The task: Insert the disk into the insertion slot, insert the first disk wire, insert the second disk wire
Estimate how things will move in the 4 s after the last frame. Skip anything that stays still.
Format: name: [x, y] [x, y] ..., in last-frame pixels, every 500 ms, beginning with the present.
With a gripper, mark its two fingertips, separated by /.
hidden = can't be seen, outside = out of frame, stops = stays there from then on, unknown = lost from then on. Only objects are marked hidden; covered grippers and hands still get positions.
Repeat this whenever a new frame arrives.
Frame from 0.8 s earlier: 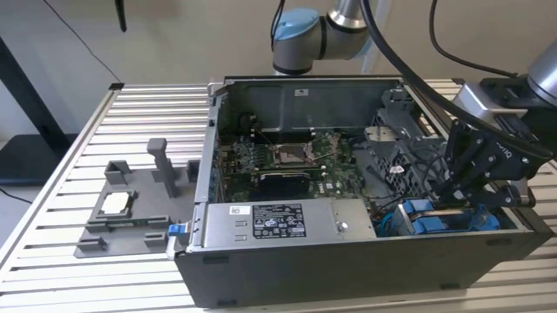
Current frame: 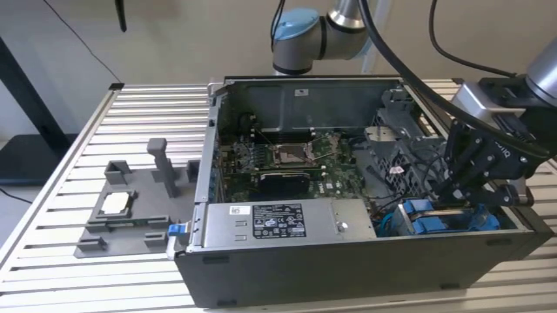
gripper: [440, 194]/[442, 198] [440, 194]/[442, 198] [439, 195]/[441, 199] [439, 197]/[440, 201] [438, 197]/[440, 201] [438, 194]/[442, 202] [444, 185]/[449, 194] [450, 176]/[455, 185] [455, 174]/[460, 183]

